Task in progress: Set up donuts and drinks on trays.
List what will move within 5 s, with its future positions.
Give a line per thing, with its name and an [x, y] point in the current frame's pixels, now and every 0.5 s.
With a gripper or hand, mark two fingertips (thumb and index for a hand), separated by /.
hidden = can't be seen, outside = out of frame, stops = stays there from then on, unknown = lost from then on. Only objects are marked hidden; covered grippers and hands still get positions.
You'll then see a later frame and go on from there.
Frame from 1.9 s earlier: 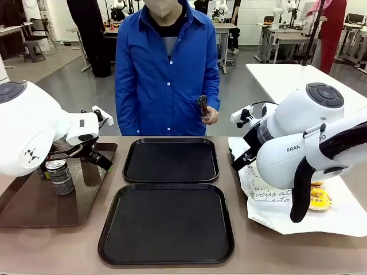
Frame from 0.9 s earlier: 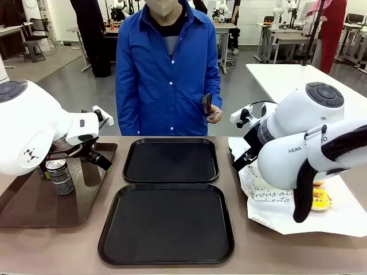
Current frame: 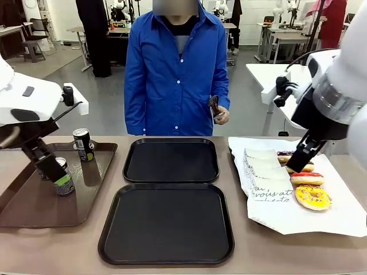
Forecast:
dark berry-glazed donut: [290, 157] [290, 157] [290, 157] [290, 157] [290, 157] [290, 157] [290, 157] [290, 156] [291, 153] [291, 137] [287, 118]
metal tongs: [214, 107] [214, 109] [216, 111] [225, 112] [238, 112] [251, 112] [280, 118] [312, 126] [310, 125] [297, 121] [279, 116]
hand on the right: [217, 113]/[215, 120] [217, 113]/[215, 121] [220, 113]/[219, 122] [228, 113]/[230, 122] [242, 111]/[245, 121] [255, 109]/[260, 120] [283, 112]/[289, 124] [313, 118]/[321, 129] [312, 116]/[320, 125] [295, 116]/[304, 120] [272, 116]/[280, 118]
robot's left gripper: [63, 181]/[45, 157] [74, 169]/[55, 153] [13, 120]/outside outside outside outside outside outside outside outside outside
robot's right gripper: [313, 141]/[292, 168] [305, 143]/[284, 157] outside outside outside outside stops

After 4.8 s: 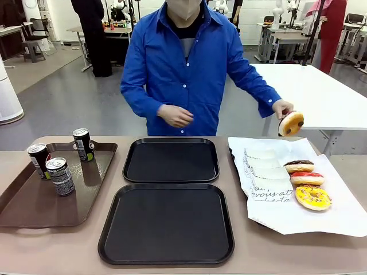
dark berry-glazed donut: [291, 124] [281, 109] [276, 107] [218, 104] [177, 117] [175, 130] [188, 151] [197, 163] stops
white printed paper holder: [261, 158] [261, 158] [248, 147] [197, 126] [175, 129] [176, 139] [189, 159] [197, 169] stops
metal tongs: [285, 118] [270, 113] [264, 112] [231, 105] [212, 105] [227, 99] [239, 99] [239, 99] [228, 102] [215, 102] [224, 103]
hand on the left: [192, 115]/[192, 120] [250, 150]/[245, 155] [238, 138]/[237, 150] [186, 115]/[186, 126] [164, 116]/[165, 126] [164, 126]/[166, 137] [175, 148]/[177, 159] [177, 154]/[176, 165] [150, 134]/[143, 140] [132, 137]/[128, 143] [131, 137]/[127, 143]
hand on the right: [279, 117]/[287, 117] [261, 114]/[268, 119] [258, 113]/[265, 117] [234, 104]/[238, 111] [217, 102]/[219, 111] [224, 102]/[224, 112] [231, 102]/[230, 112] [230, 103]/[230, 112] [218, 105]/[218, 114] [207, 105]/[205, 113] [215, 105]/[214, 114]
robot's left gripper: outside outside [44, 123]/[13, 114] [35, 121]/[4, 112] [39, 132]/[8, 125] [48, 166]/[15, 160] [48, 166]/[15, 161] [66, 163]/[37, 161] [70, 164]/[41, 162] [68, 167]/[39, 165] [70, 171]/[52, 170]

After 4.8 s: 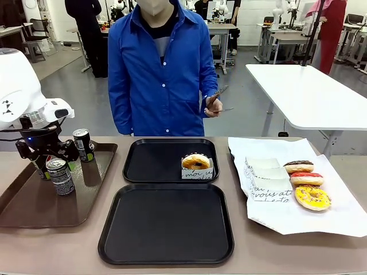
silver and black drink can: [60, 176] [60, 176] [60, 178] [53, 168] [46, 158] [80, 141] [135, 132] [140, 144] [132, 146] [109, 147] [93, 146]
chocolate-glazed donut: [299, 167] [299, 167] [299, 167] [299, 165] [299, 164] [299, 145] [301, 108] [298, 95] [255, 89] [208, 107] [179, 122]
white printed paper holder: [264, 167] [264, 167] [264, 167] [264, 167] [264, 167] [264, 167] [263, 167] [260, 162] [218, 138] [192, 132] [180, 132]
metal tongs: [217, 102] [233, 105] [276, 107] [295, 119] [315, 131] [315, 126] [303, 104] [300, 95] [267, 93] [232, 102] [213, 103]
hand on the left: [131, 137]/[127, 143] outside outside outside [149, 137]/[145, 144] [185, 132]/[182, 138] [243, 147]/[240, 155] [255, 153]/[249, 161] [207, 130]/[208, 138] [179, 121]/[182, 131] [166, 120]/[169, 129]
hand on the right: [209, 104]/[207, 113] [225, 106]/[224, 115] [278, 105]/[289, 115] [296, 114]/[306, 124] [315, 122]/[324, 133] [313, 119]/[323, 127] [298, 102]/[309, 108] [297, 95]/[304, 103] [272, 90]/[276, 100] [239, 96]/[240, 106] [221, 98]/[223, 107]
robot's left gripper: [72, 169]/[43, 167] [72, 172]/[51, 171] [69, 174]/[52, 173] [45, 149]/[25, 145] [49, 155]/[30, 151] [87, 132]/[71, 128] [147, 128]/[134, 126] [149, 144]/[136, 143] [139, 143]/[126, 141] [105, 134]/[90, 131] [101, 142]/[86, 138]

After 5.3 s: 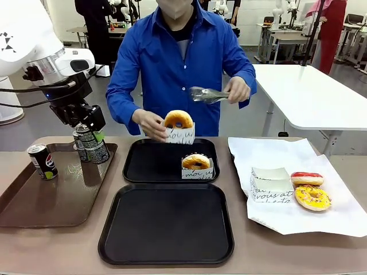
silver and black drink can: [92, 144] [92, 144] [92, 144] [92, 144] [107, 142] [137, 143] [147, 151] stops
chocolate-glazed donut: [178, 123] [191, 177] [205, 230] stops
white printed paper holder: [178, 133] [192, 187] [205, 235] stops
metal tongs: [216, 95] [234, 93] [244, 100] [233, 98] [222, 93] [222, 93] [246, 103] [291, 124] [328, 142] [336, 148] [331, 148]
hand on the left: [164, 121]/[166, 130] [175, 171]/[176, 187] [189, 219]/[189, 239] [161, 142]/[156, 148] [138, 136]/[134, 142] outside outside outside outside [157, 137]/[155, 143] [157, 137]/[155, 143]
hand on the right: [225, 92]/[230, 101] [237, 93]/[241, 104] [237, 97]/[244, 107] [228, 101]/[233, 111] [216, 101]/[218, 111] [216, 100]/[218, 109] [240, 105]/[247, 114] [288, 118]/[302, 127] [327, 132]/[339, 144] [334, 140]/[344, 154] [329, 140]/[338, 152]
robot's left gripper: [101, 139]/[86, 136] [100, 140]/[86, 136] [100, 140]/[86, 136] [100, 140]/[86, 136] [113, 134]/[99, 131] [147, 140]/[135, 138] [157, 147]/[142, 143] [158, 146]/[141, 141] [145, 146]/[126, 138] [133, 153]/[111, 145] [138, 151]/[117, 142]

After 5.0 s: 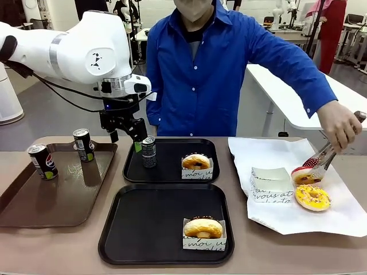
red-glazed donut: [307, 176] [303, 162] [295, 124] [279, 112] [278, 115] [255, 96] [195, 90] [170, 103] [167, 109] [165, 110] [177, 120]
white printed paper holder: [270, 178] [270, 178] [270, 178] [270, 178] [264, 175] [220, 126] [171, 118] [166, 117] [167, 119] [166, 118] [177, 128]
metal tongs: [331, 148] [321, 138] [293, 116] [273, 112] [271, 113] [260, 103] [217, 95] [200, 100] [194, 97] [202, 92] [225, 94]
hand on the left: [157, 137]/[155, 143] [151, 135]/[146, 142] [186, 121]/[184, 125] [253, 157]/[248, 163] [252, 163]/[251, 177] [208, 117]/[209, 125] [163, 107]/[161, 115] [157, 105]/[156, 114] [158, 105]/[157, 114] [156, 105]/[154, 114] [166, 118]/[167, 127]
hand on the right: [329, 140]/[338, 152] [322, 125]/[334, 137] [288, 116]/[298, 117] [268, 112]/[275, 116] [267, 113]/[274, 117] [261, 104]/[261, 114] [224, 94]/[224, 103] [206, 95]/[204, 103] [199, 90]/[198, 99] [210, 92]/[208, 102] [223, 99]/[222, 110]
robot's left gripper: [138, 151]/[117, 142] [114, 137]/[91, 133] [36, 129]/[12, 130] [30, 137]/[3, 134] [26, 139]/outside [42, 144]/[16, 144] [50, 145]/[25, 143] [50, 152]/[25, 150] [51, 156]/[26, 154] [53, 158]/[28, 156] [46, 159]/[38, 158]

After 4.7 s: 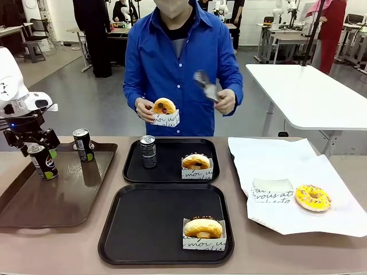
black and lime Pepsi can: [42, 162] [41, 163] [37, 162] [26, 143] [17, 133] [32, 132] [58, 130] [84, 127] [85, 127] [70, 129] [74, 135]
red-glazed donut: [164, 109] [185, 128] [193, 140] [197, 144] stops
white printed paper holder: [165, 117] [185, 136] [194, 146] [197, 151] stops
white printed paper holder: [272, 190] [272, 190] [272, 190] [272, 190] [272, 190] [272, 190] [272, 190] [272, 190] [233, 164] [169, 119] [158, 106]
metal tongs: [209, 89] [235, 98] [232, 98] [226, 97] [222, 98] [228, 98] [237, 97] [246, 97] [262, 112] [282, 137] [299, 163]
hand on the left: [155, 105]/[153, 114] [174, 127]/[176, 135] [172, 126]/[174, 133] [145, 132]/[144, 138] [132, 136]/[128, 142] [161, 147]/[156, 153] [204, 165]/[199, 173] [248, 182]/[242, 193] [223, 161]/[221, 171] [154, 112]/[158, 123] [149, 100]/[149, 110]
hand on the right: [218, 95]/[215, 105] [227, 102]/[227, 112] [223, 101]/[224, 112] [216, 102]/[216, 112] [213, 103]/[213, 113] [218, 102]/[217, 113] [225, 101]/[224, 110] [232, 100]/[231, 108] [244, 109]/[249, 120] [261, 124]/[273, 140] [281, 147]/[296, 159]
robot's left gripper: [50, 158]/[33, 157] [46, 160]/[37, 159] [47, 161]/[31, 160] [37, 138]/[21, 134] [23, 129]/[5, 125] [28, 130]/[11, 126] [78, 118]/[64, 111] [132, 135]/[122, 126] [77, 128]/[69, 119] [77, 127]/[70, 117] [80, 131]/[73, 122]

